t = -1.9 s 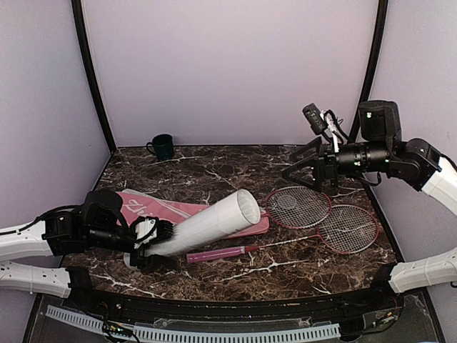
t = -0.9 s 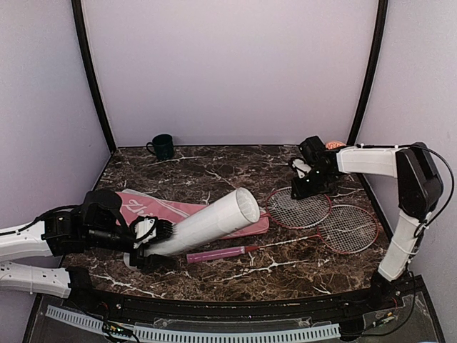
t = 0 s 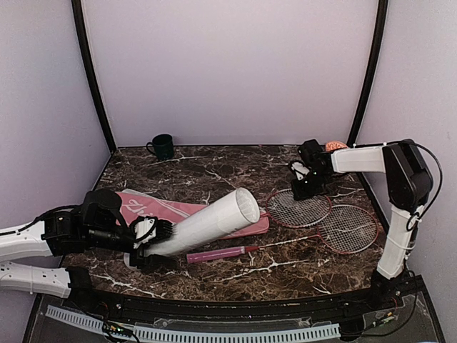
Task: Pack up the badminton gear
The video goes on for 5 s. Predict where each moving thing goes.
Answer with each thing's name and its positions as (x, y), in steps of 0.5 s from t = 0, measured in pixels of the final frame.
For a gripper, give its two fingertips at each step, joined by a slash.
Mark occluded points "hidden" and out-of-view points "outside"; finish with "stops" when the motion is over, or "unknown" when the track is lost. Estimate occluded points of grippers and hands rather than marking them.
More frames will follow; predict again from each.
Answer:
clear plastic tube lid: (288, 199) (298, 163) (292, 154) (262, 183) (248, 188) (248, 189) (247, 193) (245, 195) (241, 195) (240, 197) (243, 201)
right gripper: (293, 194)/(296, 200) (303, 156)/(304, 160) (297, 143)/(297, 147) (264, 169)/(264, 172) (251, 173)/(251, 177) (249, 174)/(250, 177) (248, 175)/(246, 184) (247, 173)/(241, 190) (248, 174)/(241, 194) (245, 177)/(240, 195) (241, 181)/(239, 200)

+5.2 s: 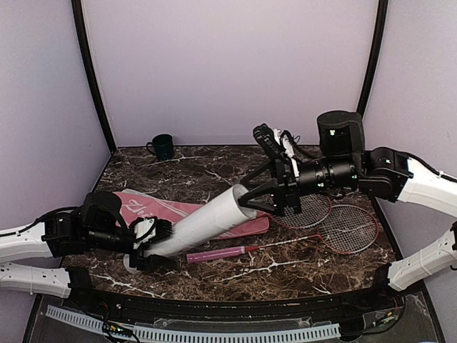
white shuttlecock tube: (193, 229) (190, 175) (191, 144) (195, 150) (193, 155) stops
clear plastic tube lid: (245, 202) (239, 138) (238, 108) (239, 126) (235, 136) (233, 139) stops
left gripper: (172, 228)/(177, 265) (177, 173)/(180, 202) (185, 141)/(186, 162) (193, 144)/(194, 162) (192, 146)/(193, 163) (192, 139)/(192, 156) (203, 176)/(194, 188) (219, 212)/(204, 219) (231, 218)/(217, 225) (235, 225)/(225, 231) (234, 227)/(228, 232)
right gripper: (241, 183)/(239, 202) (274, 163)/(267, 180) (295, 156)/(286, 171) (294, 166)/(285, 181) (287, 175)/(279, 187) (278, 190)/(275, 195) (290, 211)/(291, 219) (306, 230)/(308, 239) (305, 233)/(306, 240) stops

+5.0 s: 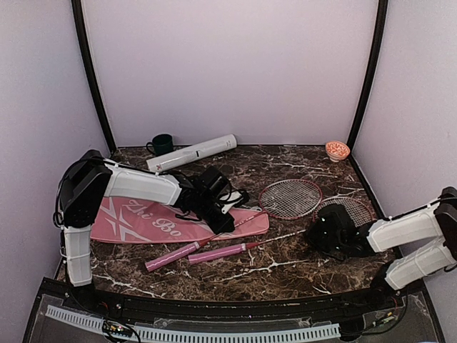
pink-handled badminton racket: (237, 224) (236, 222) (234, 217) (235, 201) (234, 199) (234, 197) (236, 205) (259, 204) (273, 208) (283, 211) (283, 211)
pink-handled badminton racket: (283, 236) (282, 234) (282, 234) (281, 231) (288, 242) (293, 245) (300, 234) (306, 215) (310, 211) (313, 208) (313, 208)
left gripper: (234, 227)/(228, 232) (234, 223)/(228, 228) (233, 218)/(228, 223) (233, 203)/(228, 208) (232, 201)/(227, 206) (232, 198)/(227, 204) (239, 202)/(234, 209) (264, 197)/(260, 204) (278, 197)/(275, 204) (287, 195)/(285, 205) (200, 154)/(206, 170)
right gripper: (306, 230)/(306, 237) (312, 230)/(311, 238) (299, 225)/(300, 230) (296, 222)/(296, 228) (301, 227)/(303, 234) (302, 227)/(305, 231) (305, 212)/(309, 215) (307, 193)/(310, 197) (309, 183)/(313, 187) (311, 161)/(312, 169) (257, 161)/(254, 169)

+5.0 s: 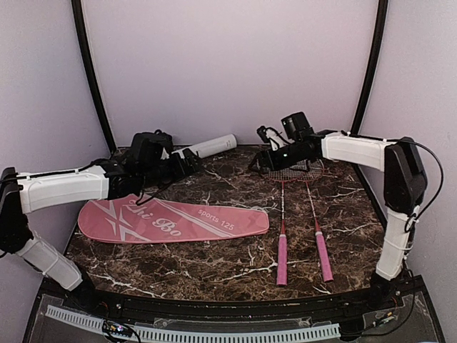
pink racket bag: (166, 219) (166, 219) (166, 222) (180, 202) (210, 196) (206, 210) (192, 227) (192, 227) (191, 227) (203, 226) (201, 224)
left gripper: (194, 152)/(201, 167) (157, 161)/(167, 176) (144, 164)/(154, 179) (124, 146)/(135, 163) (128, 138)/(138, 157) (160, 161)/(164, 176) (200, 192)/(198, 202) (218, 210)/(212, 220) (219, 215)/(214, 224) (220, 209)/(214, 218) (211, 211)/(204, 220)
right gripper: (253, 161)/(250, 169) (197, 199)/(202, 205) (198, 211)/(203, 215) (194, 189)/(198, 192) (221, 184)/(223, 188) (225, 198)/(227, 205) (225, 211)/(229, 221) (245, 200)/(250, 210) (256, 198)/(263, 208) (279, 195)/(285, 205) (279, 198)/(284, 206)

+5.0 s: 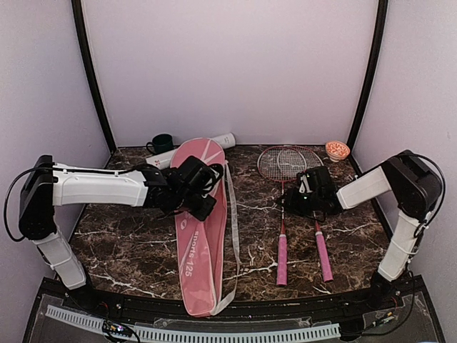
pink-handled badminton racket: (283, 211) (285, 210) (298, 195) (305, 237) (296, 251) (278, 247) (273, 236) (269, 224) (270, 221) (270, 218) (266, 215)
pink racket bag: (201, 224) (209, 222) (225, 214) (230, 212) (239, 212) (247, 215) (249, 213) (249, 212) (249, 215) (248, 215) (245, 212)
left gripper: (211, 211)/(204, 220) (212, 207)/(204, 217) (224, 195)/(218, 205) (238, 192)/(232, 201) (245, 189)/(239, 198) (252, 191)/(246, 199) (261, 194)/(253, 202) (266, 199)/(260, 204) (270, 205)/(265, 209) (270, 206)/(266, 210) (266, 202)/(261, 206)
right gripper: (278, 198)/(283, 207) (283, 199)/(286, 204) (298, 184)/(300, 187) (300, 226)/(303, 230) (294, 248)/(297, 252) (275, 238)/(278, 242) (268, 226)/(271, 230) (266, 215)/(269, 220) (268, 214)/(270, 218) (269, 210)/(271, 215) (266, 215)/(268, 220)

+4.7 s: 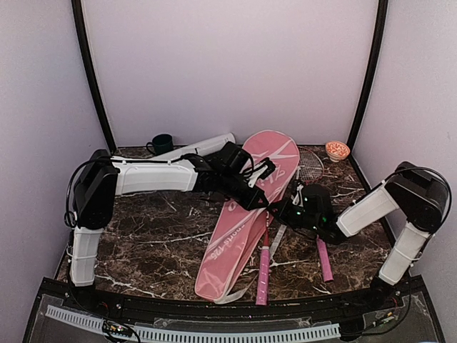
pink-handled badminton racket: (268, 215) (264, 214) (259, 213) (257, 213) (257, 213) (255, 213) (255, 212) (255, 211) (256, 210) (252, 210) (244, 210)
pink racket bag: (246, 213) (243, 211) (239, 209) (238, 208) (238, 208) (237, 207) (237, 207) (238, 207) (238, 207) (237, 207) (233, 207)
left gripper: (269, 204)/(265, 208) (263, 200)/(258, 204) (257, 197)/(252, 201) (255, 195)/(250, 200) (244, 212)/(237, 218) (221, 244)/(211, 253) (212, 261)/(201, 270) (219, 260)/(207, 271) (225, 259)/(213, 272) stops
right gripper: (268, 207)/(270, 212) (265, 222)/(267, 228) (262, 237)/(264, 244) (255, 250)/(257, 257) (250, 256)/(252, 262) (250, 256)/(252, 261) (250, 255)/(252, 260) (251, 254)/(253, 259) (252, 252)/(253, 257) (245, 251)/(247, 255) (236, 250)/(238, 255)

